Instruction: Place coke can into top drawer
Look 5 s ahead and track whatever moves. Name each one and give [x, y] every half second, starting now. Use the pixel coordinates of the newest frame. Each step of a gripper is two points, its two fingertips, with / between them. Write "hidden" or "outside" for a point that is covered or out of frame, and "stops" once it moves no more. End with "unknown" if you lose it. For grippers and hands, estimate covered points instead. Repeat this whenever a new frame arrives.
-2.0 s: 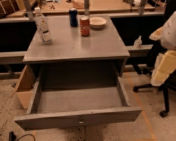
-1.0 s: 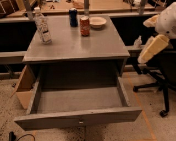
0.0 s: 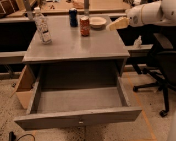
robot gripper: [108, 28]/[127, 12] [98, 23]/[116, 8] [97, 21]/[114, 8] [94, 25]/[110, 13] [88, 31]/[103, 17] [83, 30]/[97, 17] [79, 29]/[90, 19] [80, 26]/[86, 20] [80, 25]/[85, 20] stops

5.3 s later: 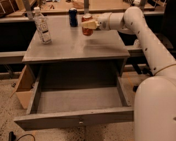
red coke can: [87, 25] [87, 24] [91, 18] [84, 41] [76, 65] [75, 67] [74, 72] [69, 79] [64, 83] [62, 88] [61, 93]
robot gripper: [82, 25]/[85, 19] [82, 24]/[86, 18] [85, 17]/[90, 12] [78, 40]/[82, 34] [70, 64]/[74, 57] [69, 66]/[73, 58] [68, 72]/[72, 64] [64, 80]/[66, 72] [59, 85]/[62, 75] [57, 90]/[59, 80] [56, 95]/[59, 85]

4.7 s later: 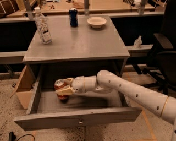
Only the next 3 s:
red coke can: [61, 90] [61, 93] [61, 93] stops
robot gripper: [56, 92]/[59, 82] [56, 96]/[59, 85] [56, 98]/[59, 86] [61, 97]/[69, 77] [69, 90]/[77, 73] [80, 82]/[85, 71] [90, 73]/[92, 69]

